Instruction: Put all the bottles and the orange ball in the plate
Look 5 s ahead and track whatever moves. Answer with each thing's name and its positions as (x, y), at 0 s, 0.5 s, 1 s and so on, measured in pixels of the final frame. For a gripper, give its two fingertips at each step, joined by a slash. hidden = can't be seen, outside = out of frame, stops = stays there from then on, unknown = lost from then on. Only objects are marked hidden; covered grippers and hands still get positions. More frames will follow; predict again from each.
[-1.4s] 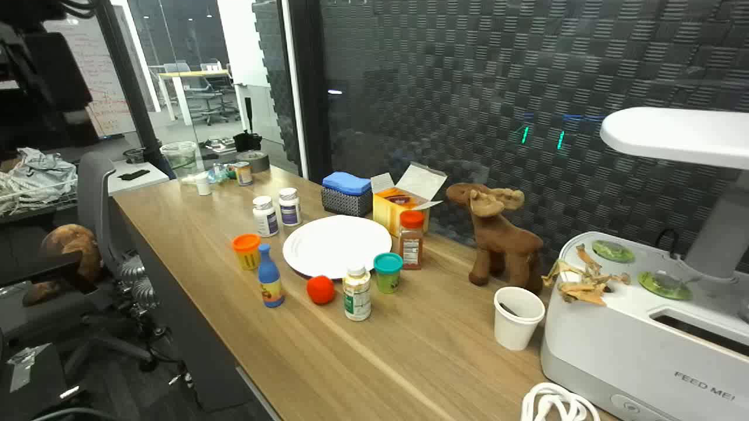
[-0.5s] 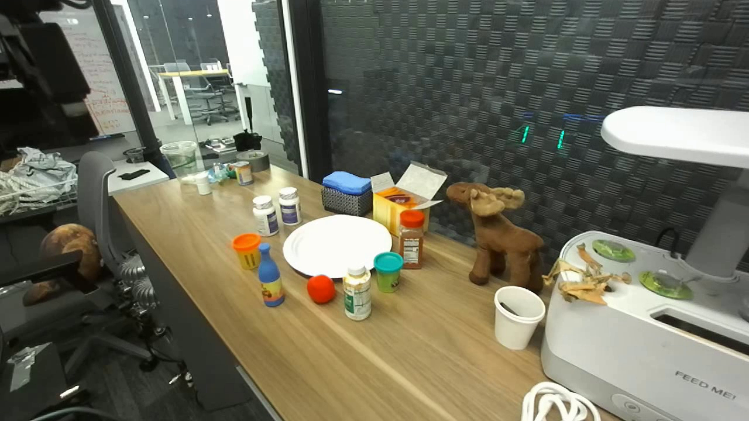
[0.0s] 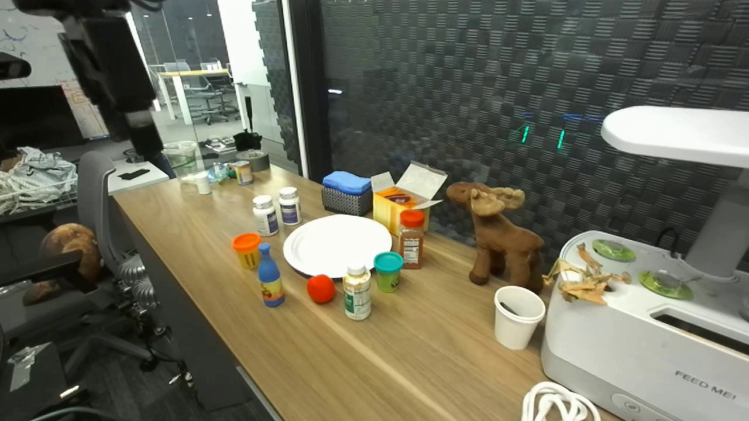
spice bottle with red cap: (411, 240) (411, 240) (411, 240) (411, 240) (411, 240) (411, 240) (411, 240) (411, 239) (408, 236) (406, 233) (399, 223)
gripper: (152, 152)/(128, 141) (307, 182)/(265, 167) (385, 189)/(342, 177) (405, 203)/(365, 189) (406, 214)/(368, 199) (406, 214)/(368, 199) (411, 225)/(372, 210) (432, 242)/(392, 225) (438, 235)/(400, 220) (423, 235)/(403, 227) (409, 220)/(390, 214)

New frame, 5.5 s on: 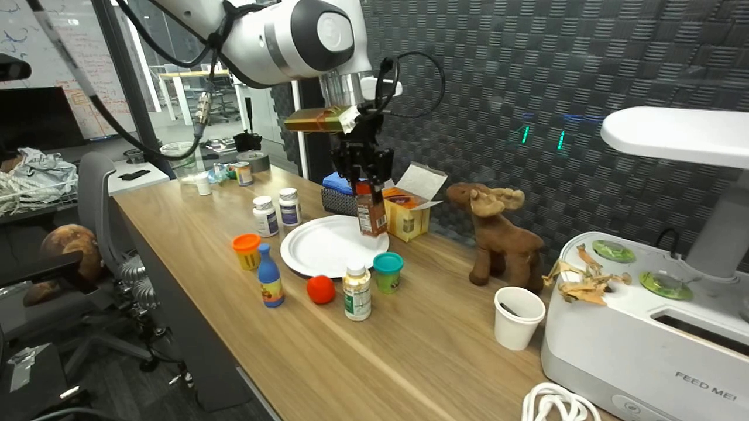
spice bottle with red cap: (370, 209) (373, 225) (358, 217) (350, 218) stops
gripper: (378, 202)/(361, 199) (382, 220)/(364, 216) (368, 211)/(350, 206) (360, 213)/(342, 208) (367, 216)/(337, 208) (366, 219)/(333, 208) (387, 246)/(352, 231) (407, 284)/(370, 265) (416, 284)/(378, 265) (409, 277)/(384, 265) (406, 274)/(385, 264)

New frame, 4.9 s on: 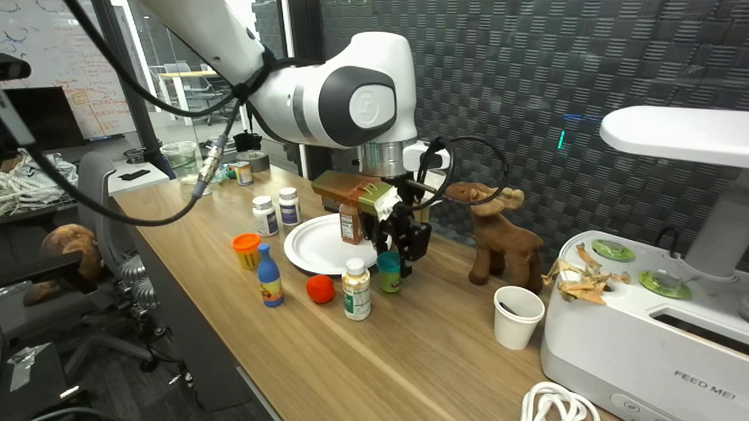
green tub with teal lid: (391, 271) (385, 233) (373, 234) (366, 237) (364, 236) stops
gripper: (406, 276)/(385, 266) (403, 235)/(382, 229) (375, 234)/(354, 231) (383, 233)/(359, 232) (376, 235)/(353, 236) (376, 230)/(342, 232) (383, 219)/(341, 222) (386, 191)/(343, 195) (322, 165)/(286, 158) (313, 185)/(292, 171) (310, 199)/(297, 184)

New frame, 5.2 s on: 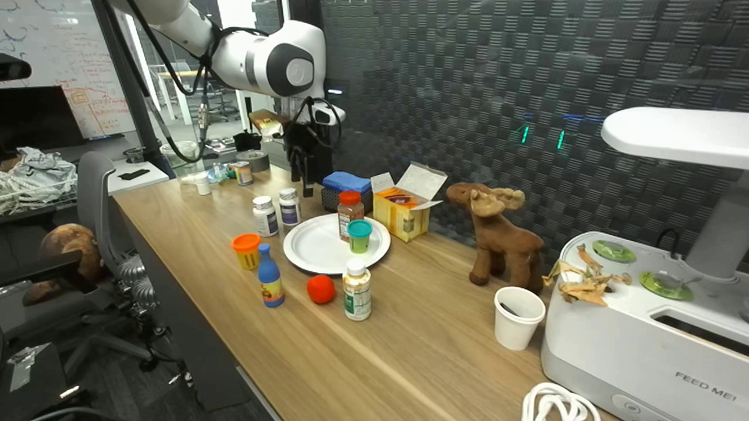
white pill bottle with purple label: (289, 207) (289, 207) (289, 207) (289, 207) (296, 204) (306, 200) (316, 198) (324, 206) (332, 213) stops
gripper: (308, 196)/(297, 182) (305, 196)/(295, 182) (298, 198)/(288, 184) (291, 201)/(284, 189) (292, 200)/(290, 194) (300, 191)/(298, 185) (316, 193)/(314, 187) (328, 213)/(327, 205) (334, 208)/(333, 199) (331, 210)/(331, 201) (324, 202)/(320, 186)

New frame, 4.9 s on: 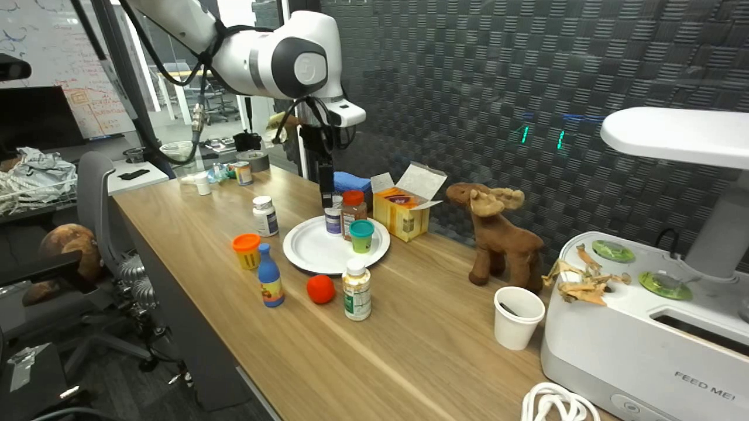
white pill bottle: (264, 218) (264, 218) (264, 218) (264, 218) (265, 218) (272, 214) (282, 208) (291, 205) (307, 223) (314, 230) (316, 228)
gripper: (328, 207)/(325, 192) (301, 185)/(292, 172) (280, 193)/(267, 181) (274, 207)/(259, 194) (271, 211)/(257, 200) (268, 208)/(261, 202) (279, 188)/(272, 182) (292, 197)/(286, 190) (308, 217)/(302, 209) (314, 224)/(308, 216) (317, 222)/(311, 214)

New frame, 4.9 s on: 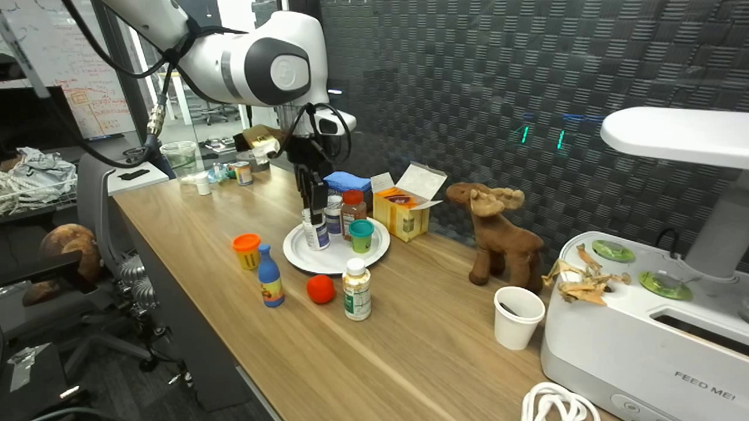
yellow tub with orange lid: (247, 251) (247, 251) (247, 251) (247, 251) (247, 251) (247, 251) (247, 252) (250, 249) (267, 232) (291, 229) (315, 237)
gripper: (317, 223)/(310, 215) (319, 218)/(312, 210) (319, 221)/(304, 207) (300, 223)/(286, 206) (272, 243)/(260, 225) (256, 256)/(250, 237) (245, 257)/(243, 238) (243, 256)/(242, 244) (254, 240)/(253, 228) (286, 232)/(284, 219) (318, 242)/(311, 231)

